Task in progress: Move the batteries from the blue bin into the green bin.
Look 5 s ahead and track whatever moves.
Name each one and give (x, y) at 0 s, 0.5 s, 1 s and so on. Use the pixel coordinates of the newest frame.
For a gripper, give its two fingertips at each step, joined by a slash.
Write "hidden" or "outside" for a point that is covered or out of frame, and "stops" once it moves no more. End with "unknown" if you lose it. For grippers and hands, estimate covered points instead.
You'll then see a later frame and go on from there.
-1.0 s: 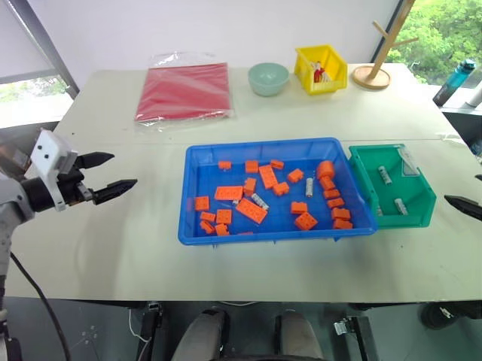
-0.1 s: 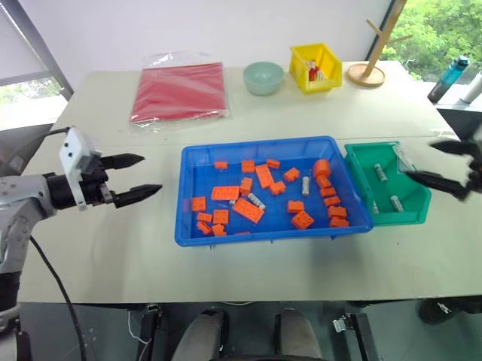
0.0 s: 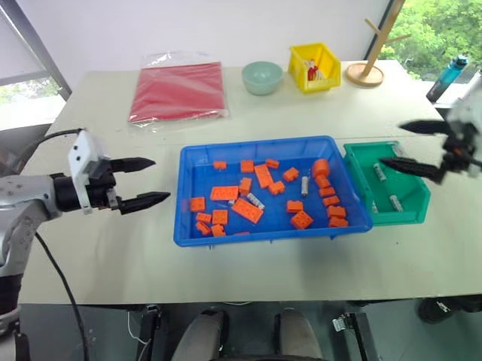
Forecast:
long orange brick: (224, 193) (223, 193) (219, 193) (213, 179) (267, 158) (275, 170) hidden hidden hidden (274, 170) (278, 171)
grey battery: (233, 196) hidden hidden (231, 189) (230, 188) (232, 188) (232, 188) (285, 179) (338, 171) (371, 181) (370, 179)
grey battery: (255, 202) (254, 201) (252, 201) (252, 204) (250, 204) (252, 204) (252, 204) (255, 201) (258, 197) (260, 196) (265, 194)
long orange brick: (247, 211) (246, 211) (243, 211) (241, 210) (240, 210) (242, 210) (242, 210) (249, 212) (256, 215) (261, 217) (265, 217)
left gripper: (156, 162)/(171, 194) (171, 175)/(182, 210) (181, 184)/(191, 223) (181, 178)/(192, 216) (183, 171)/(194, 209) (188, 169)/(199, 207) (188, 171)/(199, 208) (194, 168)/(203, 206) (200, 166)/(208, 204) (206, 163)/(213, 201) (206, 164)/(213, 201)
right gripper: (398, 126)/(378, 159) (297, 153)/(284, 182) (216, 183)/(209, 204) (213, 171)/(206, 186) (267, 150)/(258, 164) (235, 154)/(224, 178) (231, 178)/(222, 199) (287, 171)/(272, 188) (343, 164)/(322, 177) (389, 159)/(359, 171) (310, 145)/(289, 166)

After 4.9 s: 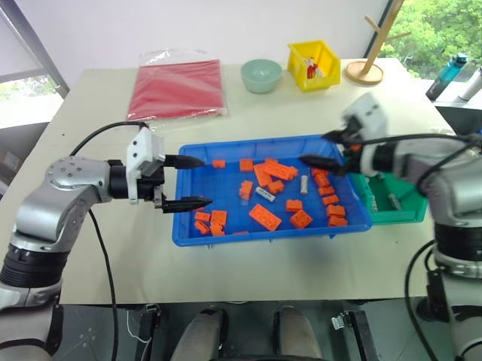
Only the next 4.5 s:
grey battery: (265, 194) (264, 195) (264, 195) (264, 195) (343, 151) (396, 160) (387, 178) (378, 196) stops
grey battery: (304, 184) hidden hidden hidden (310, 187) (305, 185) (305, 185) (304, 184) (308, 176) (314, 163)
small orange brick: (276, 187) (275, 187) hidden (287, 196) stops
right gripper: (321, 136)/(298, 158) (269, 179)/(251, 200) (264, 185)/(252, 198) (262, 189)/(256, 198) (340, 144)/(335, 150) (384, 149)/(379, 156) (350, 156)/(344, 173) (316, 163)/(309, 190) (311, 159)/(304, 186) (313, 151)/(308, 174)

